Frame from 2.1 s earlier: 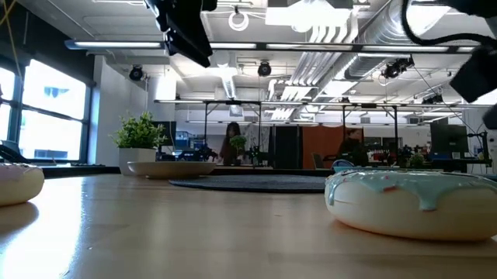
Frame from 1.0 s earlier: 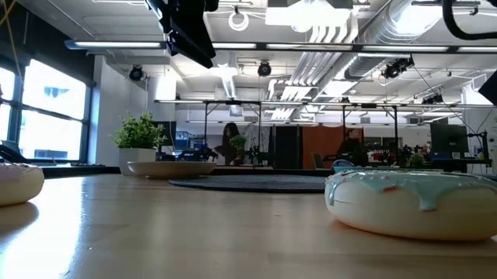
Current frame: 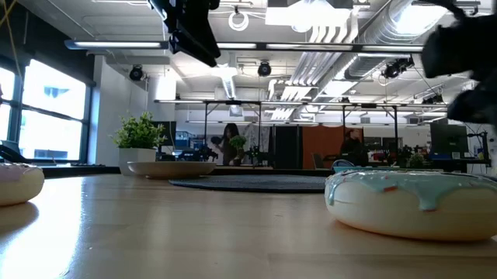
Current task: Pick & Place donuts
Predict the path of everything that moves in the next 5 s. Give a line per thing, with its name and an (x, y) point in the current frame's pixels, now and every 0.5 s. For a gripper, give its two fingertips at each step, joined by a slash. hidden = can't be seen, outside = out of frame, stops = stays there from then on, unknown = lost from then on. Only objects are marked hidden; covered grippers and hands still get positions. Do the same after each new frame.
white sprinkled donut: hidden (406, 152) (369, 138) (366, 150) (363, 161) (365, 169) hidden hidden hidden (366, 170) (367, 170)
blue-iced donut: (415, 205) (415, 205) (415, 205) (415, 205) (415, 205) (415, 205) (414, 200) (411, 194) (403, 176) (377, 119) (378, 120)
robot's left gripper: (215, 65)/(219, 57) (218, 62)/(221, 52) (218, 62)/(221, 52) (217, 62)/(221, 51) (217, 62)/(221, 51) (217, 62)/(221, 51) (222, 62)/(226, 51) (210, 61)/(211, 46) (199, 42)/(198, 26) (203, 44)/(204, 31) (203, 44)/(205, 32)
robot's right gripper: outside (388, 139)/(388, 139) (356, 122)/(356, 122) (357, 149)/(357, 149) (356, 151)/(361, 151) (335, 125)/(341, 127) (331, 68)/(319, 84) (363, 154)/(341, 170) (359, 178)/(349, 184) (349, 119)/(348, 120) (376, 111)/(377, 111)

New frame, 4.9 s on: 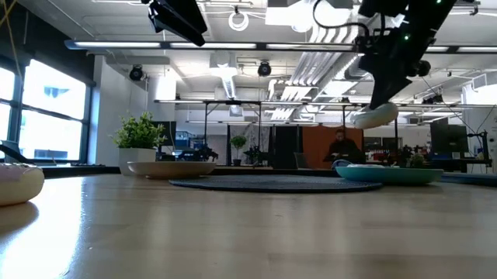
white sprinkled donut: (366, 170) (372, 166) (378, 161) (373, 165) (365, 170) stops
blue-iced donut: (374, 116) (391, 137) (409, 157) (414, 166) stops
pink-iced donut: (6, 184) (6, 184) (6, 184) (6, 184) (6, 184) (6, 184) (5, 184) (4, 184) (32, 177) (151, 121) (280, 49)
robot's left gripper: (203, 44)/(205, 32) (203, 44)/(205, 32) (202, 44)/(204, 31) (204, 43)/(206, 31) (199, 46)/(200, 34) (115, 71)/(107, 58) (19, 154)/(7, 148) (17, 163)/outside outside (197, 96)/(197, 95) (278, 51)/(278, 50)
robot's right gripper: (372, 108)/(372, 108) (390, 121)/(391, 120) (414, 160)/(415, 160) (410, 163)/(416, 160) (379, 140)/(389, 140) (330, 102)/(335, 108) (333, 82)/(329, 88) (361, 41)/(342, 50) (361, 37)/(343, 45) (357, 20)/(341, 16) (351, 43)/(339, 35)

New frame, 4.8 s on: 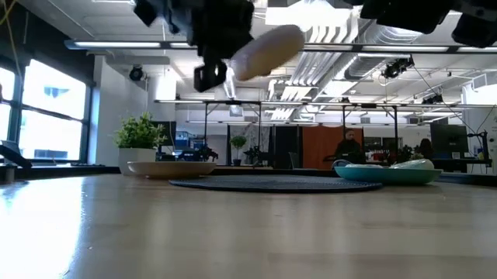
pink-iced donut: (267, 53) (299, 43) (299, 42) (298, 41) (299, 42) (302, 47) (330, 109) (357, 131) (384, 154) (387, 161) (386, 161)
robot's left gripper: (258, 58)/(258, 58) (287, 55)/(287, 55) (288, 54)/(288, 54) (287, 53)/(287, 53) (288, 54)/(288, 53) (297, 52)/(298, 47) (296, 79)/(298, 63) (295, 80)/(298, 63) (295, 79)/(298, 61) (294, 78)/(298, 60) (269, 56)/(268, 35)
robot's right gripper: (374, 18)/(361, 13) (331, 42)/(317, 31) (340, 28)/(313, 11) (321, 40)/(297, 20) (318, 40)/(305, 28) (323, 46)/(315, 42) (330, 107)/(329, 103) (371, 130)/(372, 128) (389, 157)/(390, 153) (380, 153)/(380, 141) (369, 115)/(367, 108)

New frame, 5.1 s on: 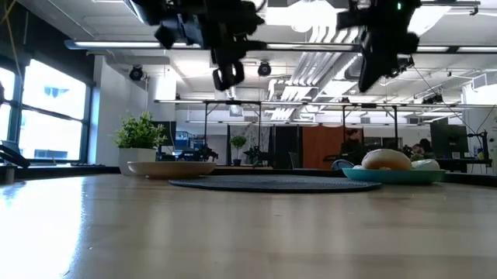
robot's left gripper: (266, 46)/(264, 25) (183, 48)/(183, 37) (132, 43)/(127, 30) (125, 56)/(119, 45) (127, 77)/(121, 67) (131, 75)/(126, 65) stops
robot's right gripper: (364, 97)/(362, 92) (364, 37)/(363, 42) (380, 29)/(376, 37) (385, 52)/(381, 59) (393, 53)/(388, 60) (396, 60)/(390, 67) (406, 37)/(394, 46) (402, 46)/(391, 55) (403, 59)/(391, 66) stops

